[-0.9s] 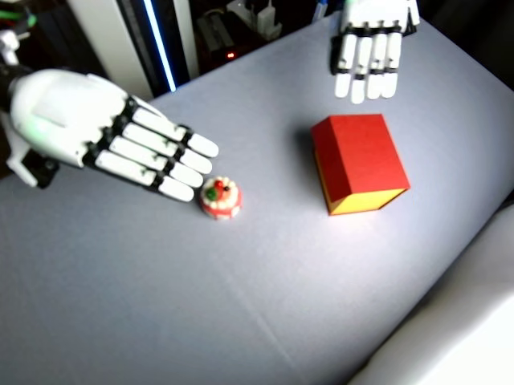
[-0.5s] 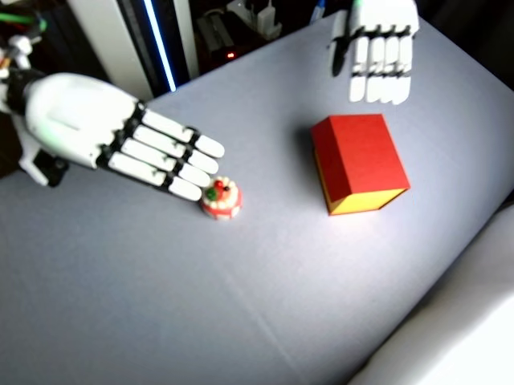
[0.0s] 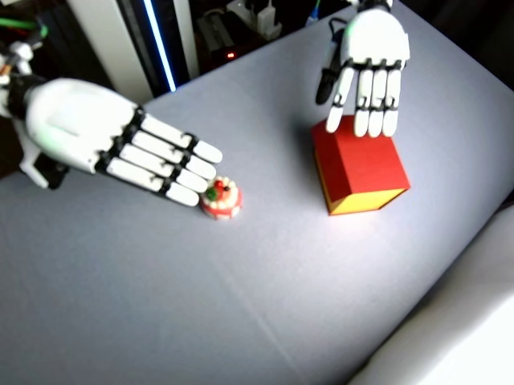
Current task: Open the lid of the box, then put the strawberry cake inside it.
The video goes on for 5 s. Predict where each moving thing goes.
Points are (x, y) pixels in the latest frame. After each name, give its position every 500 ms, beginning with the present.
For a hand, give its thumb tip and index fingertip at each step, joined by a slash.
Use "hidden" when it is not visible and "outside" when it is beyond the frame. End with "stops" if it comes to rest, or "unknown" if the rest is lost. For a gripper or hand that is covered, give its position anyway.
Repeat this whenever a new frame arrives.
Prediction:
red and yellow lidded box: (359, 164) (359, 164) (359, 164) (361, 165) (364, 166) (366, 167) (380, 161) (379, 163) (376, 168) (373, 172) (373, 172)
left white robot hand: (167, 138)/(221, 159) (170, 138)/(222, 160) (172, 140)/(221, 163) (171, 141)/(221, 164) (171, 142)/(220, 165) (170, 143)/(220, 166) (172, 143)/(220, 167) (180, 150)/(226, 170) (188, 158)/(235, 173) (198, 167)/(243, 178) (211, 179)/(252, 195)
right white robot hand: (320, 103)/(331, 132) (326, 119)/(339, 147) (318, 126)/(341, 159) (327, 123)/(354, 156) (337, 120)/(368, 152) (346, 117)/(381, 149) (392, 104)/(463, 118) (392, 96)/(460, 106) (382, 89)/(435, 100) (372, 83)/(411, 95) (364, 78)/(388, 98)

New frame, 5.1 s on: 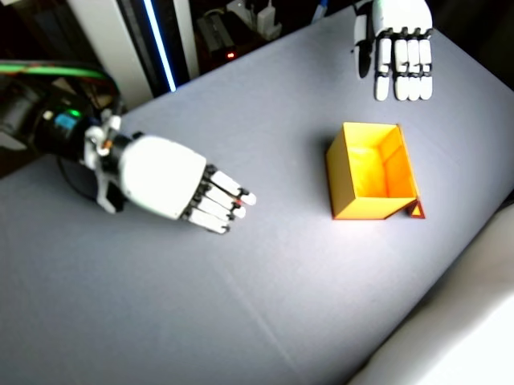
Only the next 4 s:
small strawberry cake: (221, 198) hidden (278, 181) (326, 168) (352, 164) (362, 169) (373, 173) (377, 179) (377, 184)
left white robot hand: (215, 183)/(255, 201) (230, 184)/(263, 191) (270, 170)/(305, 173) (326, 154)/(359, 152) (355, 149)/(389, 143) (370, 151)/(407, 142) (385, 153)/(424, 142) (383, 163)/(428, 131) (375, 175)/(425, 117)
right white robot hand: (362, 77)/(381, 99) (358, 76)/(376, 100) (357, 76)/(376, 100) (354, 77)/(376, 103) (352, 80)/(373, 105) (351, 84)/(371, 109) (350, 88)/(369, 113) (348, 86)/(369, 113) (345, 83)/(369, 110)

